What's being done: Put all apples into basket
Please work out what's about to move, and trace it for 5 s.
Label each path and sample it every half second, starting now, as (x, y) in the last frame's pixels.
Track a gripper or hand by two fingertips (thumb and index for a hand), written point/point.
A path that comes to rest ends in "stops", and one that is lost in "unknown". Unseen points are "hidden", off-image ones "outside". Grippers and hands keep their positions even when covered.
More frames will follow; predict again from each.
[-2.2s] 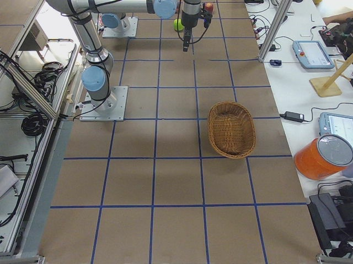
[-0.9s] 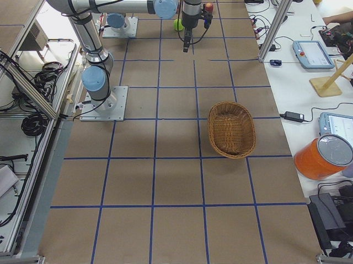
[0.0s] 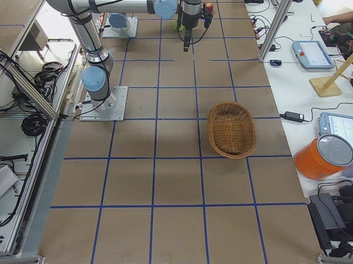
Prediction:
green apple: (179, 25) (185, 32) (191, 39) (194, 46) (195, 53) (196, 56) (196, 56) (196, 56) (195, 56) (198, 56) (202, 55)
robot's left gripper: (179, 22)/(178, 29) (180, 22)/(181, 29) (188, 32)/(193, 38) (191, 53)/(198, 58) (193, 49)/(202, 54) (196, 18)/(201, 25) outside/(192, 2) outside outside/(175, 3) (178, 3)/(174, 7) (178, 4)/(175, 8)
robot's right gripper: (187, 41)/(186, 52) (187, 41)/(186, 52) (187, 41)/(186, 52) (187, 41)/(186, 52) (188, 42)/(187, 53) (191, 43)/(191, 54) (190, 40)/(191, 49) (194, 45)/(195, 54) (196, 48)/(197, 57) (197, 50)/(197, 60) (197, 52)/(198, 60)

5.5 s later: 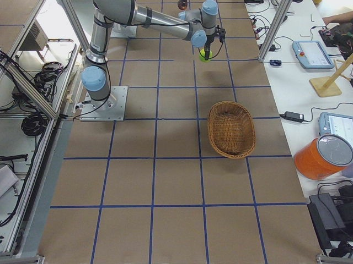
green apple: (205, 55) (214, 80) (219, 101) (221, 119) (224, 137) (225, 142) stops
dark purple-red apple: (183, 4) (190, 24) (193, 38) (193, 46) (194, 54) (194, 56) stops
robot's left gripper: (183, 1)/(183, 6) (191, 16)/(194, 22) (192, 43)/(198, 49) (191, 48)/(197, 54) (198, 27)/(202, 33) (209, 1)/(210, 8) outside/(209, 1) (210, 2)/(208, 8) (209, 6)/(207, 11) (203, 4)/(203, 8) (190, 8)/(192, 12)
robot's right gripper: (207, 51)/(206, 60) (218, 70)/(218, 80) (219, 101)/(222, 113) (223, 127)/(227, 139) (227, 135)/(230, 148) (224, 112)/(228, 126) (214, 64)/(214, 75) (205, 42)/(201, 51) (201, 42)/(194, 49) (198, 46)/(190, 52) (197, 51)/(189, 56)

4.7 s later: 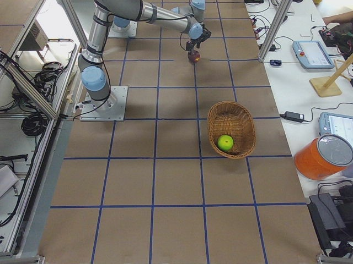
dark purple-red apple: (194, 56) (196, 56) (201, 60) (216, 72) (221, 90) (225, 109) (229, 127) stops
robot's left gripper: (197, 4)/(198, 9) (186, 13)/(189, 18) (184, 22)/(187, 27) (186, 41)/(192, 45) (188, 52)/(194, 57) (187, 37)/(193, 43) outside/(178, 8) outside outside stops
robot's right gripper: (197, 48)/(190, 54) (196, 53)/(189, 59) (203, 54)/(197, 59) (219, 68)/(214, 75) (222, 97)/(220, 106) (226, 116)/(225, 127) (231, 121)/(231, 133) (227, 99)/(226, 111) (208, 64)/(206, 73) (195, 50)/(192, 58) (195, 49)/(193, 57)

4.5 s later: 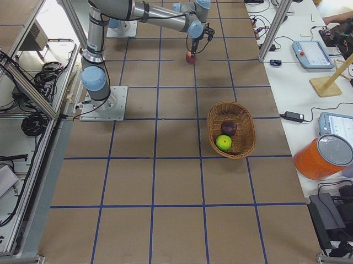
red-yellow apple: (191, 57) (191, 57) (192, 56) (194, 56) (197, 55) (211, 77) (223, 97) (223, 107) (225, 115) stops
human hand: outside outside (327, 12)/(325, 10) (338, 12)/(336, 10) (349, 13)/(348, 10) outside outside outside outside outside outside
robot's right gripper: (195, 51)/(193, 58) (195, 48)/(193, 57) (195, 52)/(192, 60) (192, 54)/(189, 62) (198, 53)/(195, 61) (217, 71)/(214, 80) (225, 96)/(223, 106) (226, 106)/(225, 117) (227, 110)/(226, 122) (220, 86)/(219, 98) (195, 44)/(194, 56)

